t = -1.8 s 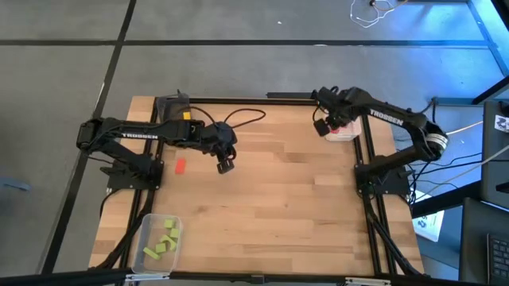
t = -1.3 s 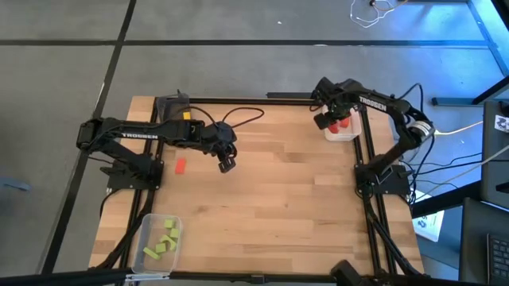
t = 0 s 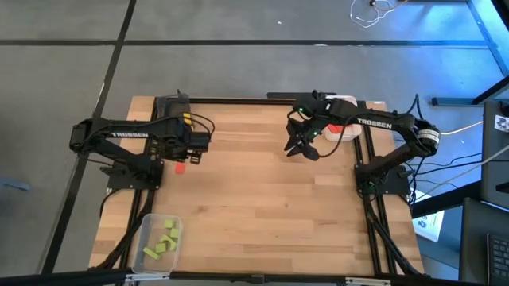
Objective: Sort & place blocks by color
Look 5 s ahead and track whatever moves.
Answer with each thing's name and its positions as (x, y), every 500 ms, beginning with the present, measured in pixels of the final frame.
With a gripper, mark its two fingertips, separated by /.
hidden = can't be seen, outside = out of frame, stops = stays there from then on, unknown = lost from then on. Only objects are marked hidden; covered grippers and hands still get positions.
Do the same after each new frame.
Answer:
robot's left gripper: (174, 158)/(177, 158) (175, 157)/(177, 158) (176, 159)/(178, 159) (173, 159)/(181, 159) (165, 166)/(178, 167) (166, 169)/(178, 170) (170, 170)/(182, 171) (171, 169)/(183, 170) (172, 168)/(183, 169) (174, 168)/(184, 170) (179, 169)/(185, 170)

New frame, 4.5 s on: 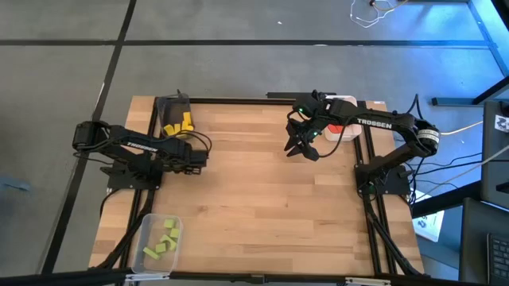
long red block: hidden hidden hidden hidden hidden (240, 160) (247, 159) (253, 158) (255, 157) (257, 157) (259, 157)
robot's left gripper: (174, 168)/(184, 170) (179, 169)/(185, 170) (183, 168)/(189, 169) (197, 164)/(202, 166) (216, 162)/(220, 166) (237, 161)/(238, 166) (245, 160)/(246, 164) (251, 159)/(251, 163) (253, 158)/(252, 162) stops
robot's right gripper: (287, 156)/(285, 151) (287, 156)/(285, 151) (287, 156)/(285, 151) (287, 156)/(284, 151) (287, 156)/(284, 151) (282, 153)/(280, 147) (266, 155)/(263, 148) (261, 157)/(258, 151) (261, 159)/(257, 152) stops

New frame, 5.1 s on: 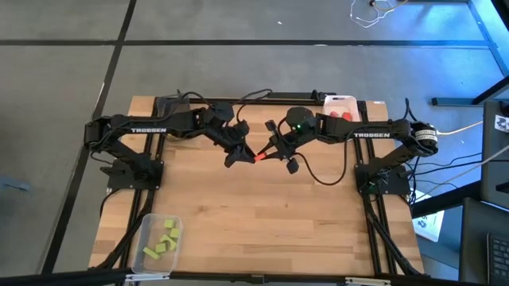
long red block: (259, 157) (260, 157) (260, 158) (261, 158) (272, 145) hidden hidden hidden hidden (328, 115) (328, 115)
robot's left gripper: (256, 156)/(256, 160) (257, 154)/(256, 158) (257, 157)/(257, 161) (256, 158)/(255, 162) (241, 156)/(242, 160) (238, 137)/(240, 141) (237, 135)/(239, 139) (237, 135)/(239, 139) (237, 135)/(239, 139) (229, 137)/(232, 141) (204, 127)/(210, 130)
robot's right gripper: (260, 159)/(258, 156) (259, 159)/(258, 155) (260, 159)/(258, 156) (262, 159)/(261, 156) (270, 154)/(269, 151) (305, 121)/(307, 119) (328, 116)/(330, 115) (333, 116)/(336, 115) (332, 117)/(337, 115) (332, 108)/(337, 105) (326, 97)/(330, 94)

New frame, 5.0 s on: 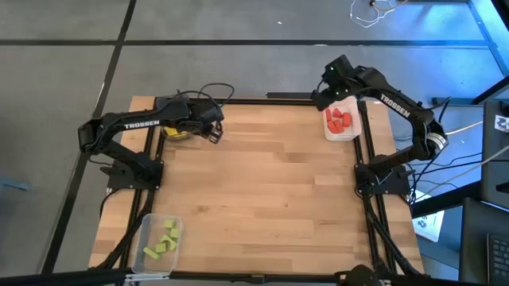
dark bin of yellow blocks: (175, 118) (175, 118) (175, 118) (181, 119) (184, 121) stops
robot's left gripper: (204, 127)/(210, 130) (185, 122)/(191, 124) (190, 126)/(196, 127) (197, 131)/(202, 133) (196, 137)/(201, 139) (203, 122)/(207, 125) (209, 128)/(214, 131) (204, 129)/(209, 132) (215, 118)/(219, 122) (198, 114)/(198, 115) (181, 118)/(181, 118)
robot's right gripper: (326, 97)/(330, 94) (302, 106)/(304, 103) (294, 106)/(296, 102) (293, 105)/(295, 101) (293, 105)/(295, 101) (293, 105)/(295, 101) (293, 105)/(295, 101) (293, 105)/(295, 101) (292, 103)/(292, 101) (304, 105)/(304, 105) (333, 118)/(333, 118)

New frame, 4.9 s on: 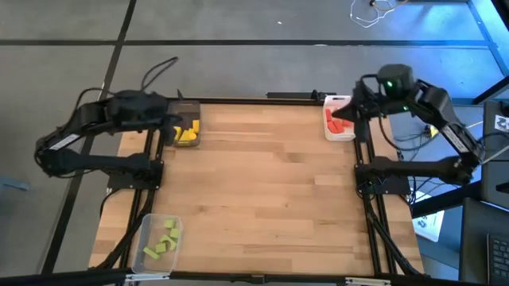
robot's left gripper: (183, 118)/(183, 118) (169, 122)/(169, 122) (169, 130)/(169, 130) (186, 138)/(186, 138) (197, 144)/(197, 144) stops
robot's right gripper: (330, 115)/(330, 114) (338, 129)/(338, 129) (338, 136)/(338, 136) (339, 145)/(339, 145) (331, 148)/(331, 148) (326, 152)/(326, 152) stops

